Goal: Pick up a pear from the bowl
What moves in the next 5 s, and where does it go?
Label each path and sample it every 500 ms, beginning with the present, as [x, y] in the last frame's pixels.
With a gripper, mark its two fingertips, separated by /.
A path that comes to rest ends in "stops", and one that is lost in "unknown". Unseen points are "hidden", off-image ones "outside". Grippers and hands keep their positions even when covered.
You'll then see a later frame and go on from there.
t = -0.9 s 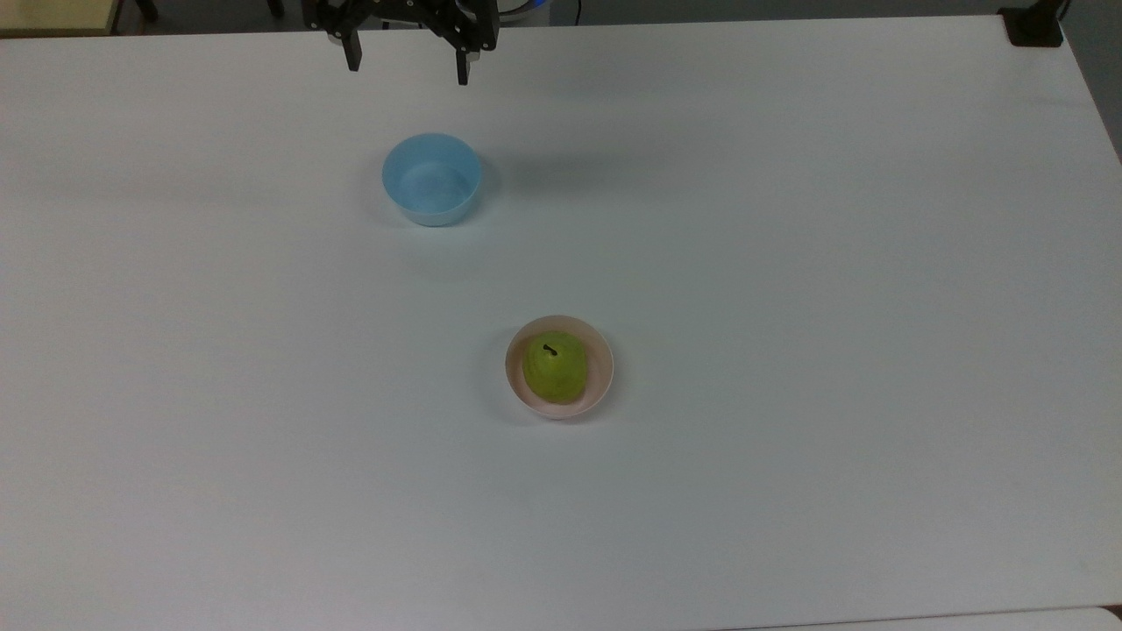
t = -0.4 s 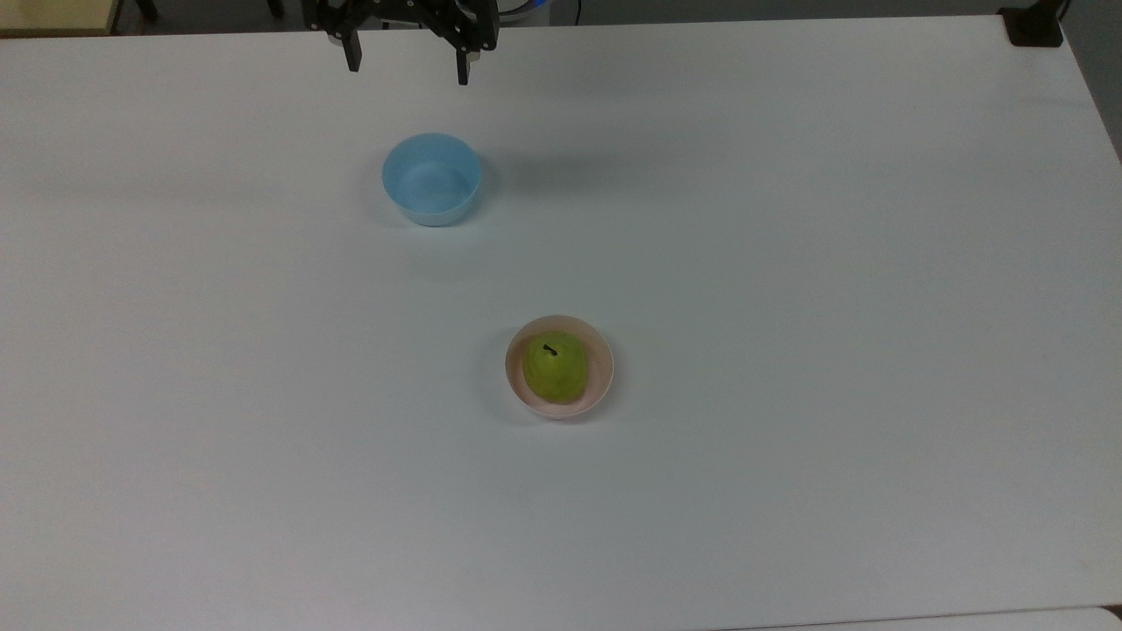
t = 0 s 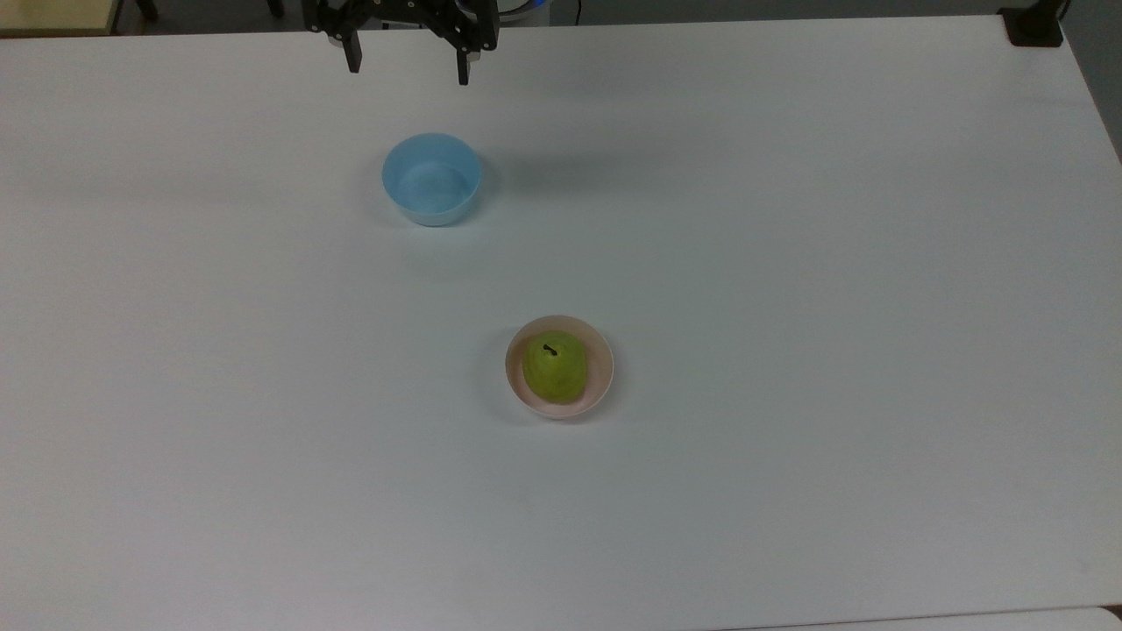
green pear: [556, 366] [556, 366] [556, 366] [556, 366] [556, 366] [556, 366] [556, 366] [556, 366] [554, 370] [550, 354] [505, 326]
gripper: [360, 67]/[458, 78] [369, 91]/[468, 94] [407, 153]/[502, 151] [436, 221]/[527, 216] [459, 290]/[546, 284] [494, 335]/[575, 326] [510, 355]/[583, 347] [518, 359]/[584, 351] [528, 366]/[578, 360] [528, 355]/[580, 349] [480, 315]/[538, 313]

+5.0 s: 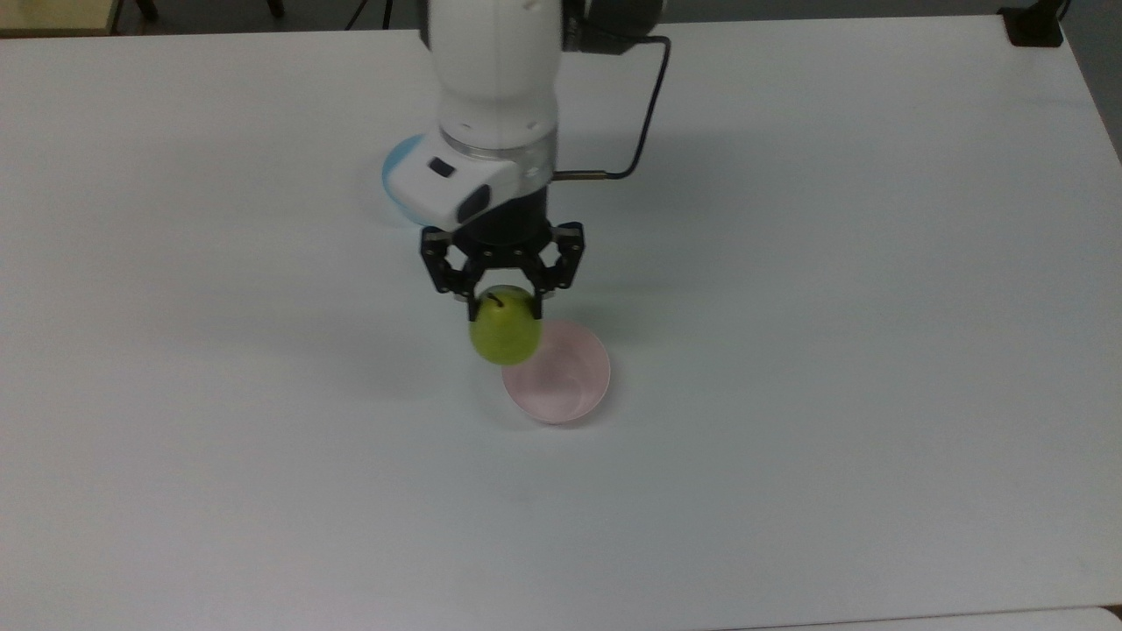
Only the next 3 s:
green pear: [505, 326] [418, 324] [358, 352] [359, 389] [362, 399] stops
gripper: [479, 315]/[537, 313] [386, 311]/[445, 313] [325, 338]/[381, 340] [330, 377]/[383, 380] [327, 387]/[391, 390] [328, 350]/[417, 353] [389, 230]/[483, 233]

